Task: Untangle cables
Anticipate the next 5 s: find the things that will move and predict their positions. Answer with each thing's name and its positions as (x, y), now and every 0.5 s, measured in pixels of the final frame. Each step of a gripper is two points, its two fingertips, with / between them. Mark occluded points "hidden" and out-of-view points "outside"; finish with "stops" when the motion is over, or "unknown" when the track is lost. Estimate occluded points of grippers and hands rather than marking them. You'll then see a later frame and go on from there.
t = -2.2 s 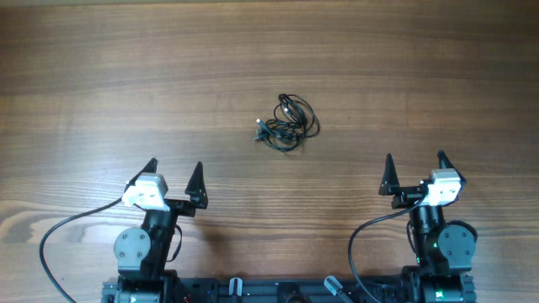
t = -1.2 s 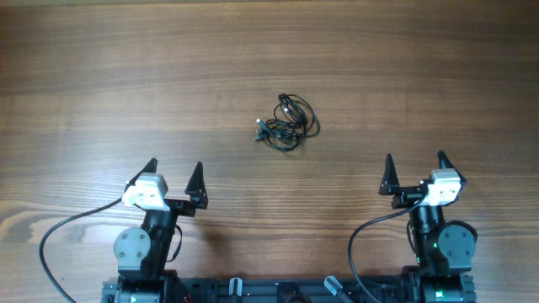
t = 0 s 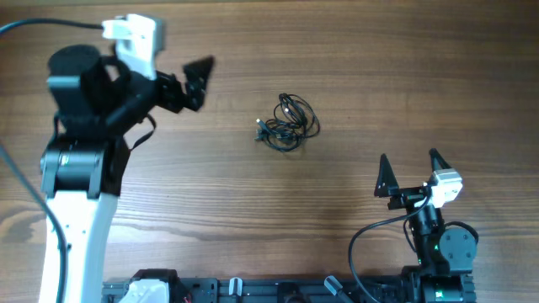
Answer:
thin black cable: (289, 123) (289, 123) (289, 123) (289, 123) (286, 125) (279, 130) (271, 99) (266, 79) (298, 82) (299, 81) (290, 89)
long black cable with silver plug: (287, 126) (287, 126) (287, 126) (287, 126) (284, 128) (276, 133) (265, 119) (261, 110) (277, 122) (276, 130) (276, 144)
thick black USB cable: (284, 129) (284, 129) (284, 129) (284, 129) (281, 131) (274, 136) (269, 116) (264, 104) (282, 118) (284, 124) (281, 138)
robot's left gripper: (171, 44)/(216, 62) (202, 96)/(237, 88) (204, 112)/(236, 92) (194, 123)/(224, 96) (178, 125)/(207, 96) (192, 125)/(219, 96) (217, 119)/(242, 92) (242, 116)/(263, 102) (243, 99)/(243, 99) (252, 100)/(276, 91) (266, 111)/(271, 108)
robot's right gripper: (384, 155)/(430, 150) (395, 150)/(444, 139) (323, 99)/(347, 97) (288, 111)/(321, 105) (283, 116)/(300, 111) (274, 117)/(274, 117) (275, 75)/(276, 75) (262, 55)/(263, 55) (309, 47)/(309, 47) (302, 37)/(302, 37) (297, 41)/(297, 41)

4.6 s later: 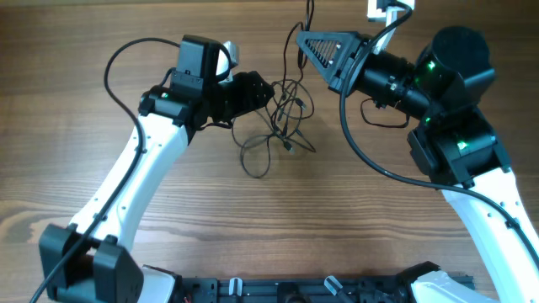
thin black cable: (293, 79) (290, 91) (322, 67) (329, 52) (314, 63) (280, 93) (277, 133) (275, 154) (275, 154) (289, 112) (305, 77)
long black cable with silver plug: (273, 130) (277, 147) (280, 137) (284, 130) stops
thick black USB cable: (281, 124) (280, 141) (276, 130) (274, 124) stops
robot's left gripper: (250, 100)/(273, 91) (268, 108)/(268, 108) (221, 48)/(223, 47) (221, 97)/(251, 81) (204, 85)/(233, 63) (230, 68)/(244, 38) (211, 88)/(228, 53) (208, 89)/(233, 60) (174, 100)/(205, 69) stops
robot's right gripper: (299, 38)/(299, 38) (299, 46)/(299, 46) (367, 79)/(367, 80) outside (319, 28)/(319, 28) (279, 52)/(279, 52) (299, 97)/(304, 98) (305, 119)/(327, 123) (268, 133)/(287, 136) (276, 129)/(276, 129) (344, 18)/(345, 18)

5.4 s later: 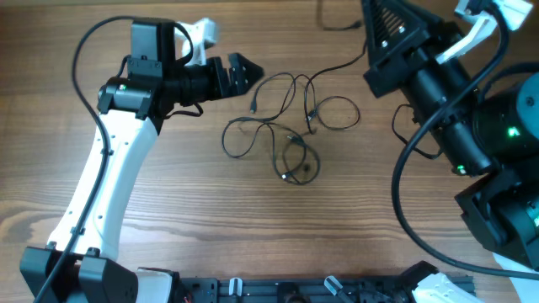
thin black cable: (324, 84) (319, 86) (315, 86) (322, 89) (306, 66) (216, 24) (125, 21) (111, 35) (103, 43) stops
robot's left gripper: (229, 79)/(260, 72) (292, 72)/(311, 94) (315, 87)/(319, 92) (317, 90)/(317, 90) outside outside outside outside/(9, 37) (112, 89)/(137, 69) (253, 87)/(283, 83) (286, 87)/(298, 88)
robot's right gripper: outside outside outside outside (399, 28)/(443, 64) (389, 43)/(434, 78) (362, 50)/(406, 81) (346, 59)/(388, 86) (332, 77)/(376, 101) (389, 82)/(431, 113) (379, 88)/(423, 113)

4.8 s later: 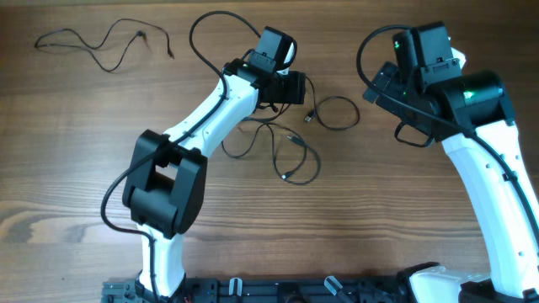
long black cable with silver plug: (288, 129) (292, 124) (297, 119) (303, 104) (297, 84) (285, 84) (238, 89) (182, 98) (176, 101) (223, 98) (241, 107)
thick black USB cable: (275, 125) (279, 121) (283, 115) (291, 96) (300, 70) (295, 69) (349, 80) (419, 94) hidden (434, 103) (422, 101)
robot's left gripper: (282, 89)/(305, 90) (288, 81)/(297, 82) (289, 90)/(291, 90) (308, 38)/(308, 38) outside outside outside (155, 35)/(155, 35) (115, 10)/(115, 10) outside (243, 38)/(243, 38)
robot's right gripper: (380, 87)/(424, 113) (378, 88)/(422, 114) (377, 89)/(421, 115) (377, 89)/(421, 115) (302, 87)/(340, 89) (275, 102)/(296, 96) (296, 90)/(297, 90) (502, 59)/(502, 59) outside (481, 59)/(481, 60) (461, 58)/(462, 58)

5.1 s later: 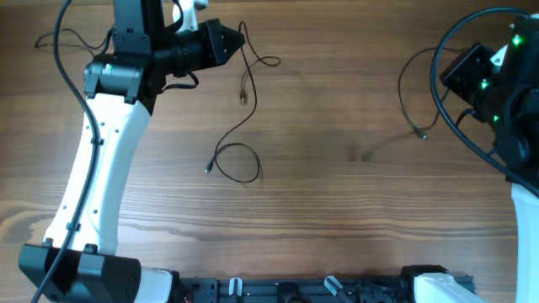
long black cable with silver plug: (243, 109) (175, 92) (130, 108) (84, 125) (89, 130) (83, 125) (71, 127) (64, 130) (64, 130) (64, 130) (65, 122)
thick black USB cable: (419, 100) (407, 107) (407, 109) stops
robot's left gripper: (243, 38)/(243, 38) (124, 9)/(124, 9) (16, 50)/(16, 50) outside (29, 176)/(41, 137) (43, 179)/(47, 156) outside (39, 182)/(56, 145) (60, 190)/(78, 151) (91, 202)/(98, 169) (97, 176)/(98, 174)
robot's right gripper: (461, 58)/(461, 58) (444, 63)/(444, 63) (442, 61)/(443, 61) (437, 63)/(437, 64) (436, 65)/(436, 65) (436, 65)/(436, 65) (436, 65)/(436, 65) (432, 66)/(432, 66) stops

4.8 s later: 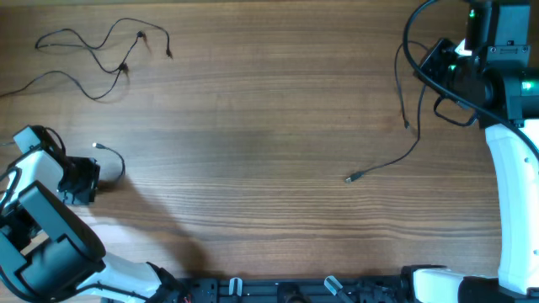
long black cable with silver plug: (64, 130) (67, 110) stops
thick black USB cable: (405, 112) (405, 112) (403, 112) (346, 117) (301, 136) (286, 141) (285, 135) (274, 134) (265, 133) stops
robot's left gripper: (94, 195)/(97, 180) (109, 147)/(109, 147) (103, 152)/(101, 115) (175, 85)/(199, 63) (179, 96)/(205, 74) (212, 141)/(242, 125) (228, 166)/(240, 164) (211, 115)/(211, 115) (150, 106)/(171, 95) (181, 133)/(209, 129) (199, 142)/(212, 143)
robot's right gripper: (429, 67)/(429, 67) (429, 67)/(429, 67) (428, 67)/(428, 68) (341, 63)/(341, 63) (234, 112)/(251, 112) (301, 80)/(332, 94) stops

